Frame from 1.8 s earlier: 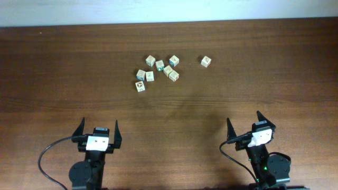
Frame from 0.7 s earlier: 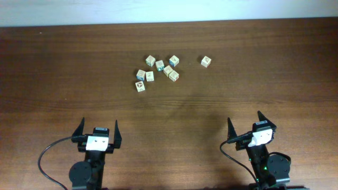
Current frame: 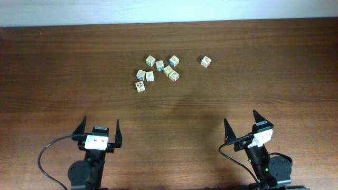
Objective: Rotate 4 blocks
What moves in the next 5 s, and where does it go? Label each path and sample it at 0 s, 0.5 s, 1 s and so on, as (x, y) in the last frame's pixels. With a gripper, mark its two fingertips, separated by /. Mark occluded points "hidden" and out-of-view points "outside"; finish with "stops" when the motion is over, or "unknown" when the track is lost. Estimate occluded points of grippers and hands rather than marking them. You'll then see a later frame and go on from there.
wooden block with red letter: (174, 76) (174, 76) hidden hidden hidden hidden (185, 106) (185, 106) hidden (186, 106) (189, 106)
wooden block with yellow side: (168, 71) (168, 71) (168, 71) (168, 71) (168, 71) (168, 71) hidden hidden (175, 108) (176, 106) (176, 105)
robot's left gripper: (87, 117)/(117, 120) (92, 76)/(121, 84) (81, 80)/(109, 76) stops
robot's right gripper: (226, 119)/(252, 111) (220, 89)/(246, 78) (165, 75)/(178, 65) (169, 76)/(177, 71) (183, 83)/(188, 83) (179, 104)/(190, 106) (165, 57)/(179, 49) (164, 72)/(170, 68) (173, 89)/(178, 89) (173, 102)/(178, 102) (167, 95)/(179, 94)

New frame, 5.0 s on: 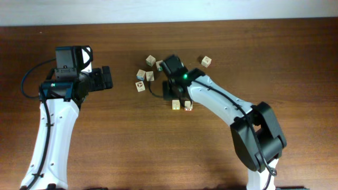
wooden block with green side: (160, 65) (160, 65) hidden hidden (164, 108) (164, 108) (164, 108) hidden hidden hidden (171, 106)
wooden block with red side: (150, 77) (150, 77) (150, 77) (150, 77) hidden hidden hidden hidden hidden hidden (159, 108)
robot's right gripper: (167, 95)/(179, 94) (156, 65)/(167, 61) (160, 66)/(166, 63) (163, 106)/(169, 105) (145, 76)/(158, 73) (145, 77)/(156, 74) (147, 76)/(156, 74) (150, 101)/(156, 99) (158, 107)/(164, 106) (154, 109)/(158, 103) (148, 97)/(150, 96)

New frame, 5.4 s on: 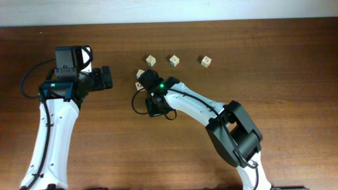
wooden block with red letter: hidden (198, 105) (198, 104) (197, 104) (197, 104) hidden (198, 100) (192, 102) (180, 106) stops
wooden block with yellow side: hidden (190, 102) (190, 102) (189, 102) (189, 101) (189, 100) (189, 100) (183, 102) (172, 104) stops
wooden block with green side: hidden (182, 102) (182, 102) (182, 102) (181, 101) (181, 101) (181, 101) (175, 102) (164, 103) stops
wooden block with red side: hidden (174, 103) (174, 103) (174, 103) (173, 102) (173, 102) (173, 102) (168, 102) (157, 102) stops
robot's left gripper: (80, 79)/(108, 75) (80, 79)/(108, 75) (80, 79)/(108, 75) (80, 79)/(108, 75) (80, 79)/(108, 75) (80, 79)/(108, 75) (80, 79)/(108, 75) (80, 79)/(108, 75) (80, 79)/(108, 75) (99, 75)/(113, 73) (150, 97)/(150, 97)
robot's right gripper: (157, 111)/(157, 111) (175, 87)/(175, 87) (201, 120)/(201, 120) (202, 111)/(202, 111) (198, 112)/(198, 112) (194, 110)/(194, 110) (200, 107)/(200, 107) (201, 100)/(201, 100) (187, 104)/(189, 104) (206, 92)/(212, 93) (196, 99)/(196, 99)

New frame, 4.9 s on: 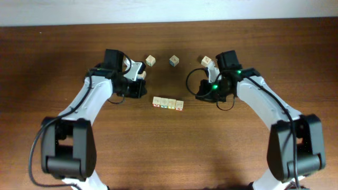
wooden block with red letter: (180, 106) (180, 106) (182, 105) (186, 105) (189, 105) (187, 104) (181, 102) (173, 99) (165, 96) (162, 96) (162, 96)
wooden block with yellow side: (172, 104) (172, 104) (174, 104) (178, 104) (181, 105) (179, 104) (173, 102) (167, 100) (163, 99) stops
wooden block with green side: (164, 103) (165, 103) (167, 104) (171, 104) (173, 104) (171, 104) (166, 102) (161, 101) (160, 101) (162, 103) (163, 102)
wooden block with red side: (157, 102) (157, 102) (159, 103) (163, 104) (165, 104) (164, 103) (158, 102) (155, 102) (157, 103) (163, 106) (163, 106)
robot's left gripper: (147, 91)/(147, 91) (153, 100)/(153, 100) (160, 107)/(160, 107) (161, 104)/(161, 104) (163, 104)/(163, 104) (161, 103)/(161, 103) (156, 102)/(156, 102) (153, 103)/(153, 103) (158, 105)/(158, 105) (151, 95)/(151, 95) (141, 67)/(141, 67)
robot's right gripper: (197, 97)/(197, 97) (195, 104)/(195, 104) (194, 104)/(194, 104) (194, 104)/(194, 104) (194, 104)/(194, 104) (192, 105)/(192, 105) (184, 102)/(184, 102) (172, 98)/(172, 98) (162, 97)/(162, 97) (162, 95)/(162, 95) (163, 93)/(163, 93)

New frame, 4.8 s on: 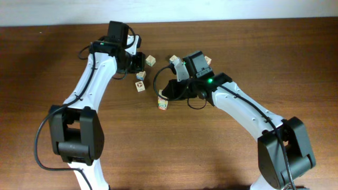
robot's left gripper: (142, 67)/(142, 67) (141, 68)/(141, 68) (108, 49)/(113, 48) (85, 47)/(113, 43) (85, 47)/(113, 43) (84, 47)/(113, 43) (84, 47)/(113, 43) (84, 47)/(113, 43) (84, 47)/(113, 43) (84, 68)/(113, 63) (68, 77)/(101, 75)
robot's right gripper: (163, 93)/(163, 93) (163, 92)/(163, 92) (204, 84)/(204, 84) (262, 131)/(297, 129) (275, 124)/(312, 126) (242, 106)/(273, 102) (233, 117)/(260, 112) stops

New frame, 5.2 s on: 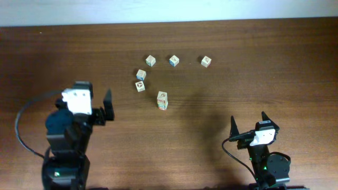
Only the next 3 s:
robot's left gripper: (76, 89)/(108, 90) (82, 102)/(113, 104) (84, 111)/(116, 114) (90, 117)/(120, 122) stops

